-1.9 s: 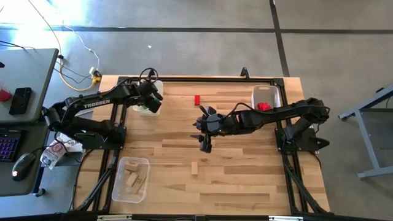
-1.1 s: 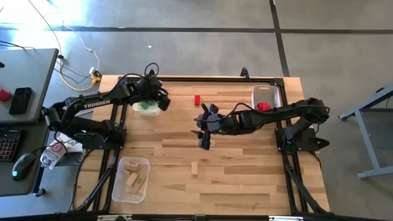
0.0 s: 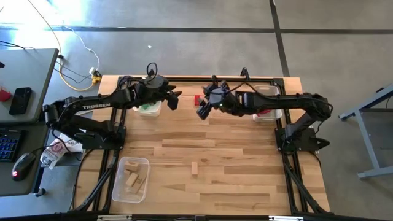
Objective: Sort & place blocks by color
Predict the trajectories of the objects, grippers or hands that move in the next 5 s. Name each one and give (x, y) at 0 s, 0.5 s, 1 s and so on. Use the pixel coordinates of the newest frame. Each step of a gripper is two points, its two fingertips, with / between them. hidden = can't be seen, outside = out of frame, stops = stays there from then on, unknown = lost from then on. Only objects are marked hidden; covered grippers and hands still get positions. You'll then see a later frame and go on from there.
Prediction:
robot's left gripper: (176, 88)/(182, 92) (175, 77)/(181, 82) (181, 68)/(188, 73) (190, 84)/(196, 87) (193, 95)/(199, 97) (193, 96)/(200, 99) (194, 96)/(200, 98) (194, 100)/(200, 102) (189, 100)/(195, 102) (190, 99)/(194, 103) (191, 102)/(193, 104)
robot's right gripper: (197, 100)/(203, 93) (206, 93)/(213, 86) (215, 88)/(222, 82) (217, 85)/(224, 79) (217, 86)/(225, 81) (216, 89)/(223, 83) (216, 90)/(223, 84) (216, 90)/(223, 84) (216, 90)/(223, 84) (216, 90)/(223, 84) (214, 94)/(221, 88)

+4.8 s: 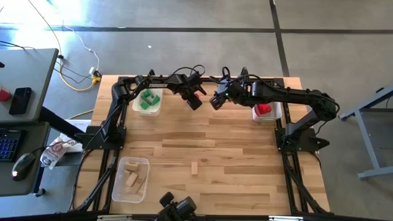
red block: (195, 96) (197, 102) (198, 111) (200, 121) (203, 132) (205, 137) (207, 139) (208, 139) (209, 139) (214, 139) hidden
robot's left gripper: (190, 99)/(192, 101) (193, 106)/(195, 108) (193, 111)/(194, 114) (197, 121)/(197, 124) (201, 132)/(200, 135) (200, 139)/(198, 141) (204, 140)/(202, 142) (205, 139)/(203, 142) (207, 138)/(204, 141) (208, 133)/(205, 139) (203, 123)/(202, 130)
robot's right gripper: (215, 92)/(222, 86) (213, 99)/(219, 92) (212, 115)/(215, 107) (215, 130)/(216, 120) (217, 141)/(216, 131) (211, 144)/(210, 134) (208, 147)/(206, 138) (207, 141)/(207, 140) (208, 140)/(208, 139) (215, 140)/(215, 138) (227, 132)/(227, 131)

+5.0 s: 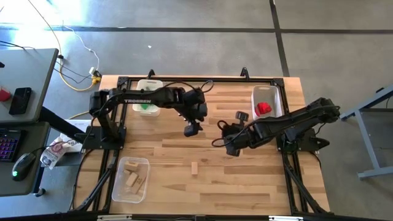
robot's left gripper: (203, 123)/(202, 130) (195, 127)/(195, 135) (189, 139)/(187, 147) (191, 150)/(187, 158) (196, 152)/(189, 158) (195, 159)/(187, 163) (195, 167)/(186, 169) (198, 169)/(190, 171) (199, 171)/(191, 172) (199, 169)/(191, 170) (194, 169)/(190, 170)
robot's right gripper: (227, 132)/(227, 131) (241, 120)/(241, 119) (253, 107)/(254, 106) (262, 99)/(263, 99) (268, 96)/(270, 95) (269, 95)/(271, 94) (265, 97)/(271, 94) (262, 99)/(268, 96) stops

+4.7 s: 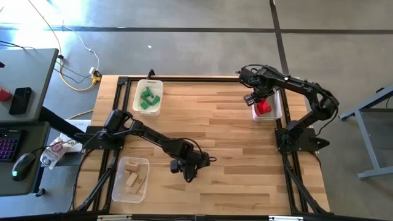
robot's left gripper: (198, 168)/(191, 169) (193, 169)/(190, 170) (191, 165)/(188, 167) (181, 164)/(179, 167) (173, 164)/(170, 167) (158, 160)/(156, 164) (143, 166)/(142, 170) (139, 171)/(137, 175) (140, 168)/(138, 177) (155, 161)/(152, 171) (159, 148)/(155, 158)
robot's right gripper: (260, 99)/(265, 96) (260, 99)/(265, 96) (256, 101)/(262, 98) (251, 106)/(256, 102) (248, 109)/(253, 105) (246, 110)/(251, 106) (245, 110)/(250, 106) (244, 110)/(249, 106) (244, 112)/(249, 108) (237, 119)/(241, 115) (221, 132)/(224, 126)

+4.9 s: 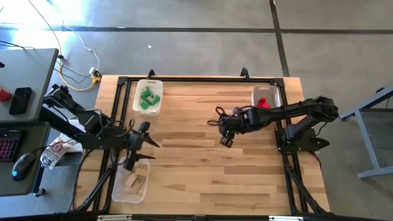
robot's left gripper: (160, 149)/(156, 159) (156, 148)/(152, 157) (153, 141)/(149, 150) (155, 132)/(154, 141) stops
robot's right gripper: (223, 130)/(226, 124) (217, 137)/(219, 131) (217, 138)/(218, 132) (217, 134)/(218, 128) (225, 117)/(227, 111) (235, 120)/(237, 115) (237, 123)/(238, 118) (239, 124)/(240, 119) (243, 119)/(244, 114) (248, 116)/(250, 110) (248, 116)/(250, 111)

